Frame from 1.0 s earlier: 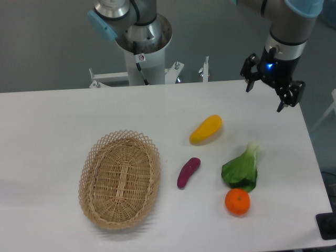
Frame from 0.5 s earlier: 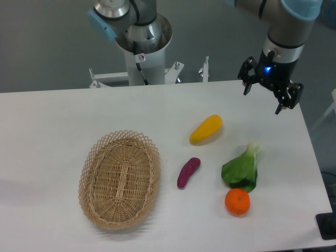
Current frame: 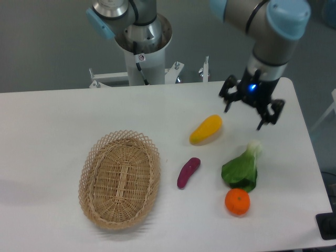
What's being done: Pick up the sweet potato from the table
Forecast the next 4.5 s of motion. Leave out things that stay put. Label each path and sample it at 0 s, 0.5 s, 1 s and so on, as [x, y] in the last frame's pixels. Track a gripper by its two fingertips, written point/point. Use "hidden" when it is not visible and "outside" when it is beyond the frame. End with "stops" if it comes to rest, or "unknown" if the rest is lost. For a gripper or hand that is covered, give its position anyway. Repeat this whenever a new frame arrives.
purple sweet potato: [188, 172] [188, 172] [188, 172] [188, 172] [189, 173] [191, 174] [193, 173] [196, 171] [202, 166] [205, 157]
gripper: [258, 127]/[228, 111] [220, 157]/[194, 142] [202, 165]/[178, 152] [201, 170]/[178, 158] [193, 170]/[186, 166] [194, 169]/[191, 168] [197, 168]/[194, 166] [198, 168]/[195, 166] [207, 159]/[203, 158] [209, 149]/[206, 147]

